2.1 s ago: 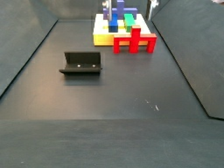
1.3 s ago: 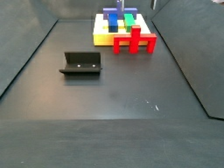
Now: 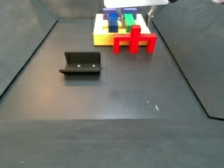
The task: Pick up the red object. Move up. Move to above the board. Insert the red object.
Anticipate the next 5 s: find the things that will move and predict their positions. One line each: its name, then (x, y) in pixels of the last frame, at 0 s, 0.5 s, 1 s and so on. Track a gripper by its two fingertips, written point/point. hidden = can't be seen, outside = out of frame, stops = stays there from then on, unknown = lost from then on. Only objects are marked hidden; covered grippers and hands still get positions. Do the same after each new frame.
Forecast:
red three-legged block: (135, 40) (135, 40) (135, 40) (135, 39) (136, 39) (136, 39) (136, 39) (135, 38) (136, 28) (140, 6) hidden
gripper: (123, 27)/(146, 25) (125, 30)/(147, 28) (125, 31)/(147, 29) (125, 33)/(147, 32) (125, 34)/(147, 32) (131, 32)/(141, 32) (130, 32)/(140, 31) (129, 32)/(139, 31) (129, 28)/(139, 28) (133, 0)/outside outside

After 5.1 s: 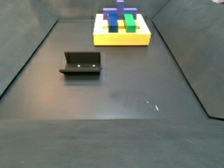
red three-legged block: hidden hidden hidden (118, 1) (117, 4) (119, 6) (120, 8) (121, 8) (123, 9) (123, 11) (122, 12)
gripper: outside outside outside outside outside outside outside/(124, 0) outside/(125, 0) (118, 0)/(128, 0) (118, 3)/(127, 3) (116, 4)/(126, 5)

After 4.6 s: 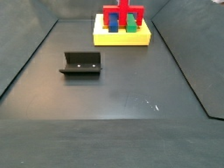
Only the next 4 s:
red three-legged block: (123, 12) (121, 13) (122, 15) (122, 15) stops
gripper: (118, 4)/(127, 4) (116, 5)/(125, 5) (116, 7)/(126, 7) (117, 8)/(126, 8) stops

